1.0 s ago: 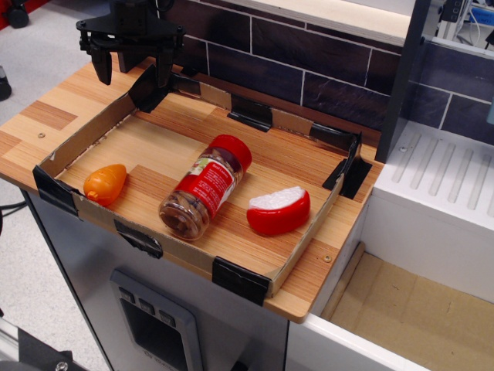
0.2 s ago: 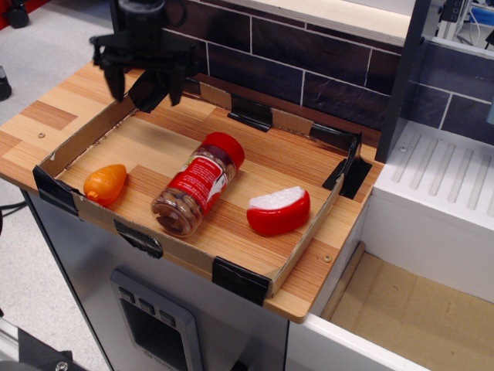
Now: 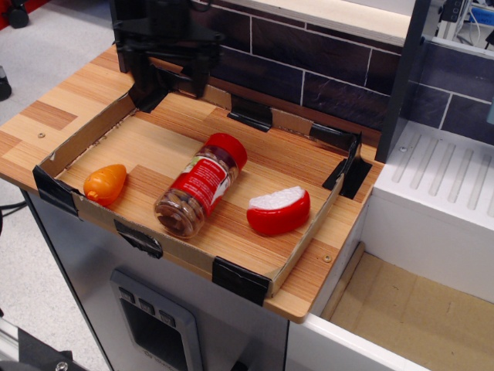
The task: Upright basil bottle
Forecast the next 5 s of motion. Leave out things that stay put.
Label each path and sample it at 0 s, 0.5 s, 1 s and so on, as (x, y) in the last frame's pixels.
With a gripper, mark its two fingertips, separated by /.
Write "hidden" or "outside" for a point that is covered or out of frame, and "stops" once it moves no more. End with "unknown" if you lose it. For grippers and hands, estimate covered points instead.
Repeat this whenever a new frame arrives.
red-capped basil bottle: (201, 185) (200, 185) (200, 185) (201, 185) (200, 185) (200, 185) (198, 179) (188, 142) (197, 118) (205, 107) (204, 120)
black gripper: (143, 93)/(199, 97) (163, 104)/(218, 112) (184, 115)/(238, 127) (198, 135)/(251, 151) (195, 151)/(249, 172) (195, 157)/(245, 177) (197, 150)/(247, 170) (178, 105)/(231, 125) (178, 80)/(231, 94) (182, 70)/(235, 87) (178, 73)/(236, 89)

